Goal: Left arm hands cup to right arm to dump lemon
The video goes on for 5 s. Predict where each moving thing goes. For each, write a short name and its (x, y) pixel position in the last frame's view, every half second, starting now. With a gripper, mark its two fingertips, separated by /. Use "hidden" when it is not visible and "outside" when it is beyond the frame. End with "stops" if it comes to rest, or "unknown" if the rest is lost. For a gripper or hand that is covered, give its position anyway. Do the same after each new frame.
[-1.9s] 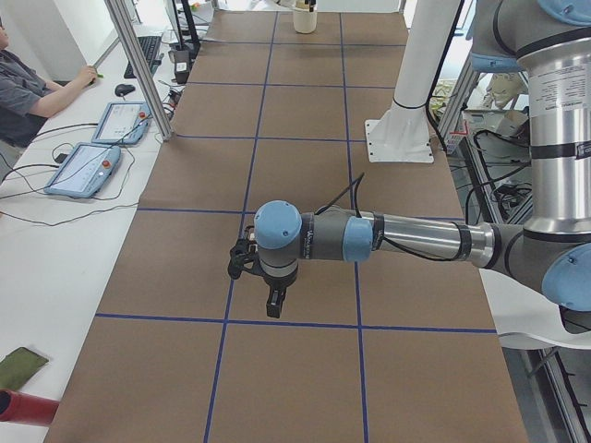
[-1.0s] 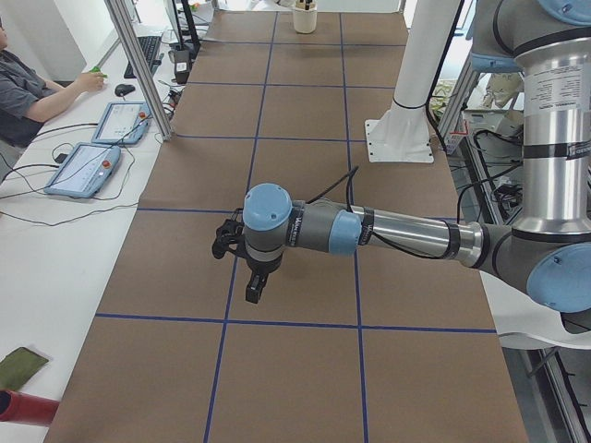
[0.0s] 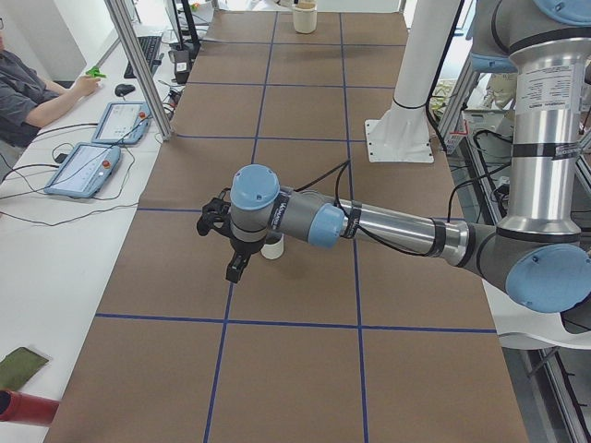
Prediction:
white mug: (271, 245) (271, 245) (271, 245) (270, 244) (270, 243) (270, 242) (269, 235) (265, 207) (263, 177) (261, 143) (260, 110)
robot's left gripper: (236, 277)/(251, 248) (245, 266)/(253, 238) (249, 261)/(253, 235) (256, 256)/(261, 233) (262, 252)/(265, 237) (264, 247)/(266, 240) (266, 242)/(266, 241) (267, 214)/(267, 213) (256, 178)/(256, 177) (252, 139)/(252, 138) (260, 109)/(260, 108)
robot's right gripper: (296, 5)/outside (293, 8)/(287, 1) (292, 12)/(287, 5) (292, 12)/(287, 5) (292, 12)/(287, 5) (292, 12)/(287, 5) (292, 12)/(287, 6) (287, 13)/(279, 7) (278, 25)/(266, 19) (268, 51)/(255, 44) (268, 76)/(254, 65)

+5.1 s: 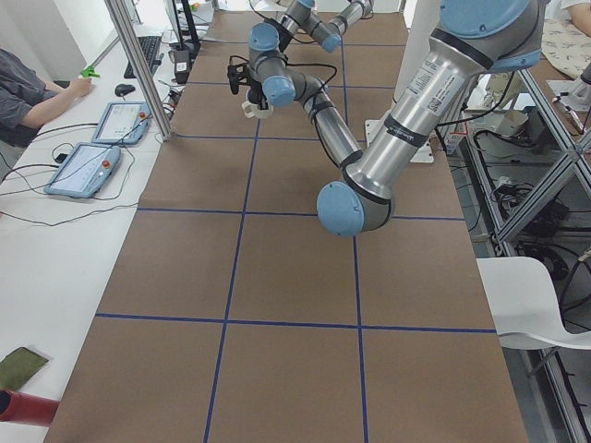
white mug: (260, 106) (260, 99) (260, 93) (262, 92) (263, 90) (264, 90) (266, 89) (267, 88) (269, 87) stops
robot's left gripper: (261, 106)/(261, 105) (265, 97)/(264, 96) (262, 94)/(262, 93) (265, 94)/(264, 93) (267, 91)/(266, 90) (268, 91)/(268, 90) (269, 90)/(269, 89) (271, 89)/(271, 88) (275, 87)/(274, 86) stops
robot's right gripper: (269, 77)/(255, 67) (276, 83)/(263, 71) (281, 85)/(268, 73) stops

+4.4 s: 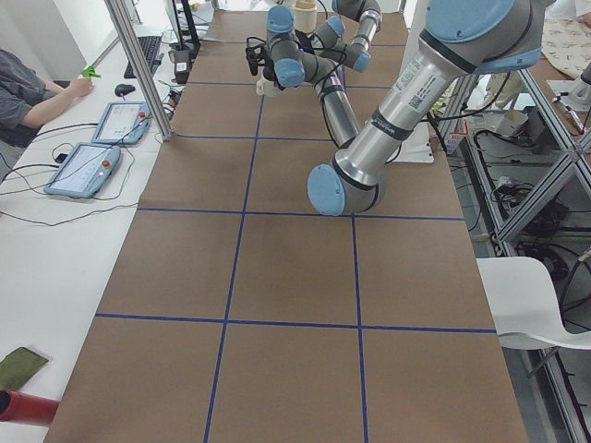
white mug: (271, 86) (271, 85) (272, 85) (272, 84) (273, 84) (273, 84) (273, 84) (266, 76) (259, 69) (256, 60) (261, 41)
robot's left gripper: (277, 86)/(277, 85) (278, 85)/(278, 84) (279, 85)/(279, 84) (280, 85)/(280, 84) (280, 84)/(280, 83) (282, 86)/(280, 77) (280, 96)/(277, 73) (265, 127)/(265, 103) (252, 164)/(258, 140) (245, 198)/(256, 175) (239, 230)/(254, 206)
robot's right gripper: (280, 89)/(267, 75) (281, 89)/(268, 75) (281, 88)/(267, 74) (281, 88)/(267, 73) (281, 88)/(268, 74) (281, 88)/(268, 74) (281, 89)/(269, 75) (276, 86)/(266, 75) (262, 82)/(256, 70) (260, 67)/(257, 60) (265, 48)/(263, 42)

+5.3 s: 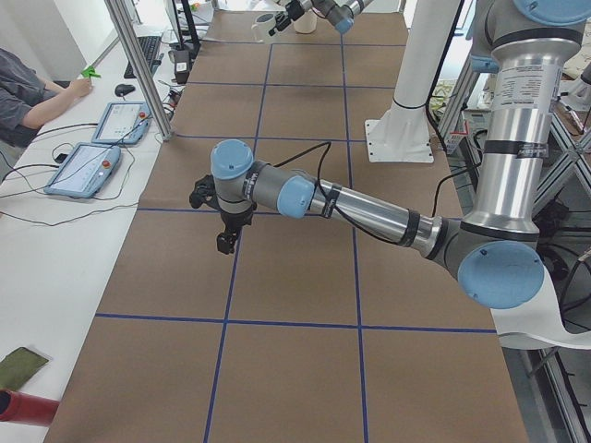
white mug: (264, 28) (272, 13) (283, 4) (288, 1) stops
robot's left gripper: (230, 255)/(246, 229) (238, 281)/(252, 252) (243, 262)/(255, 233) (242, 257)/(254, 228) (239, 253)/(252, 224) (237, 249)/(250, 221) (237, 247)/(250, 219) stops
robot's right gripper: (271, 32)/(268, 28) (276, 17)/(273, 14) (285, 4)/(284, 4) outside outside outside outside outside outside outside outside

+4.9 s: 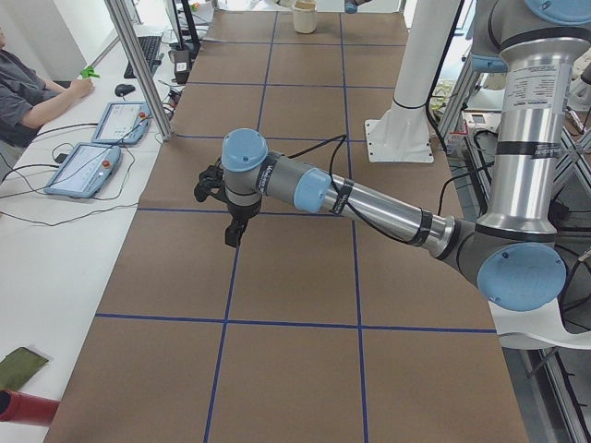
white mug: (286, 0) (286, 0) (286, 0) (286, 0) (286, 0) (286, 0) (286, 0) (286, 0) (273, 0) (258, 0) (245, 22)
robot's right gripper: outside outside outside outside outside outside outside outside outside (259, 5)/outside (243, 33)/(236, 22)

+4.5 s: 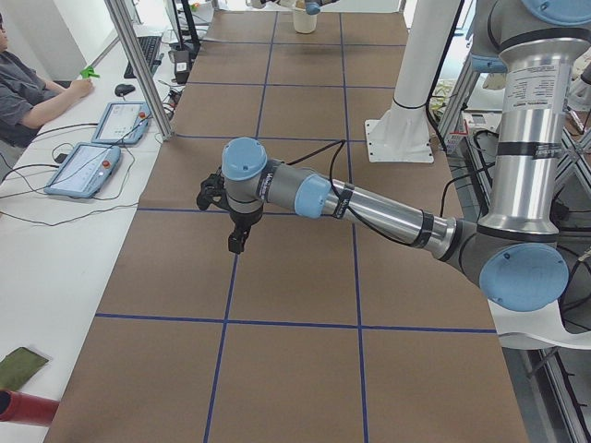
white mug: (258, 0) (245, 23) (234, 43) hidden hidden (222, 83) (223, 84) (224, 86) stops
robot's left gripper: (240, 248)/(253, 220) (229, 236)/(245, 209) (226, 203)/(242, 180) (231, 170)/(238, 145) (242, 129)/(241, 106) (239, 112)/(236, 90) (224, 105)/(221, 83) (226, 97)/(223, 84) (230, 92)/(228, 81) (233, 91)/(231, 84) (233, 91)/(232, 86)
robot's right gripper: (259, 5)/outside (243, 33)/(236, 23) (239, 54)/(231, 44) (239, 73)/(233, 61) (237, 84)/(232, 69) (230, 88)/(226, 73) (228, 96)/(224, 82) stops

